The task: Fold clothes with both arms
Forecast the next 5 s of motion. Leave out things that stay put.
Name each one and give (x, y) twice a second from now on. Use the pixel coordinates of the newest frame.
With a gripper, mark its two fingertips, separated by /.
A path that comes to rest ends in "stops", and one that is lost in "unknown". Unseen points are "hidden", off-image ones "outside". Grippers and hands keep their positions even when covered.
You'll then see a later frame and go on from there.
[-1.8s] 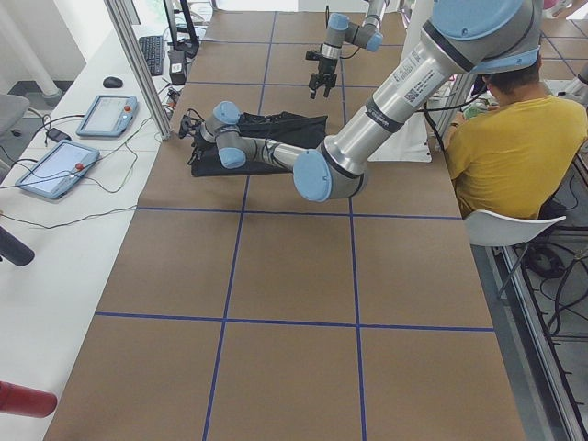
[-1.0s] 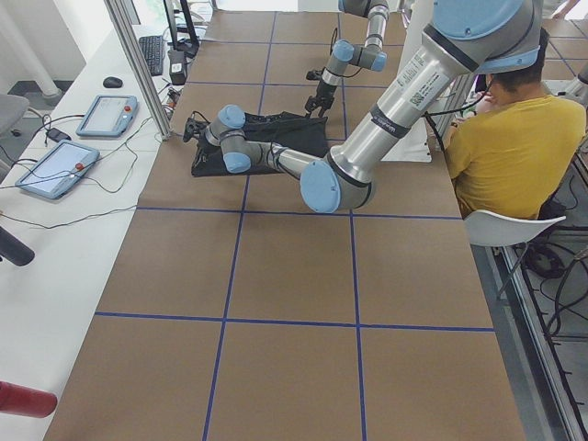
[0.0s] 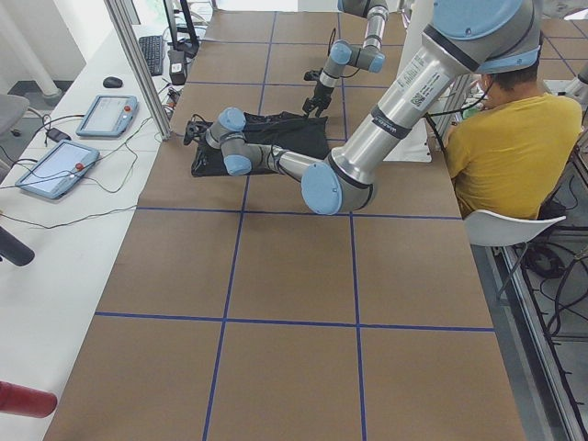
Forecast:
black shirt: (261, 144) (261, 144) (261, 144) (262, 144) (265, 143) (267, 141) (270, 140) (273, 138) stops
robot's left gripper: (195, 169)/(199, 150) (196, 172)/(200, 152) (196, 173)/(200, 154) (196, 175)/(200, 156) (198, 175)/(203, 155) (226, 172)/(226, 150) (291, 164)/(284, 141) (334, 162)/(325, 144) (349, 158)/(340, 143) (348, 160)/(341, 148) (347, 162)/(341, 152)
robot's right gripper: (304, 119)/(315, 116) (304, 119)/(315, 117) (305, 120)/(313, 118) (308, 119)/(308, 119) (308, 115)/(309, 115) (313, 109)/(313, 109) (317, 105)/(317, 105) stops

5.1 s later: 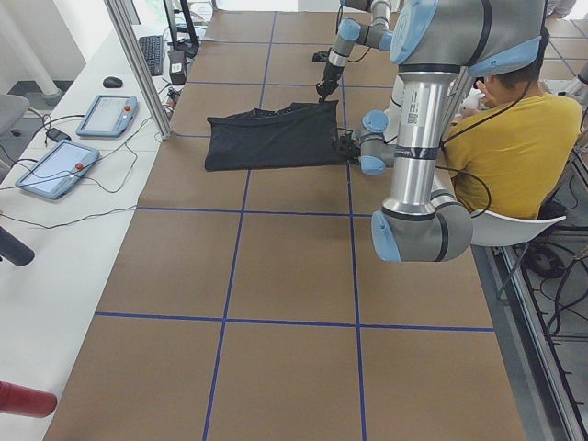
black shirt: (275, 138) (275, 136) (274, 135) (273, 134) (266, 134) (261, 134) stops
robot's left gripper: (346, 161)/(342, 153) (344, 155)/(344, 154) (348, 131)/(347, 131) (314, 119)/(314, 118) (278, 125)/(278, 125) (236, 142)/(235, 141) (213, 164)/(208, 146) (208, 165)/(208, 144) (201, 204)/(211, 183) (198, 268)/(218, 245) (213, 297)/(234, 271)
robot's right gripper: (320, 103)/(320, 103) (320, 103)/(320, 103) (327, 93)/(327, 93) (310, 84)/(310, 84) (274, 85)/(274, 85) (238, 99)/(239, 99) (208, 101)/(219, 96) (204, 90)/(216, 83) (223, 60)/(228, 53) (251, 29)/(252, 23) (269, 21)/(269, 14)

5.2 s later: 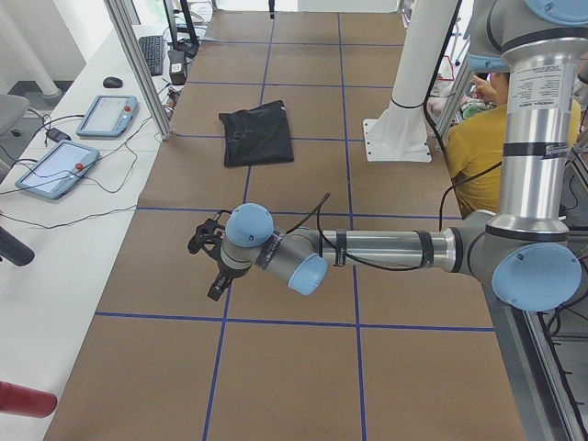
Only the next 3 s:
robot's left gripper: (217, 292)/(236, 265) (229, 300)/(246, 271) (230, 302)/(247, 273) (231, 303)/(247, 274) (232, 304)/(247, 275) (226, 290)/(242, 261) (222, 281)/(238, 252)
robot's right gripper: (273, 18)/(273, 11) (280, 13)/(281, 5) (281, 11)/(282, 4) (281, 11)/(281, 4) (288, 11)/(289, 4) stops

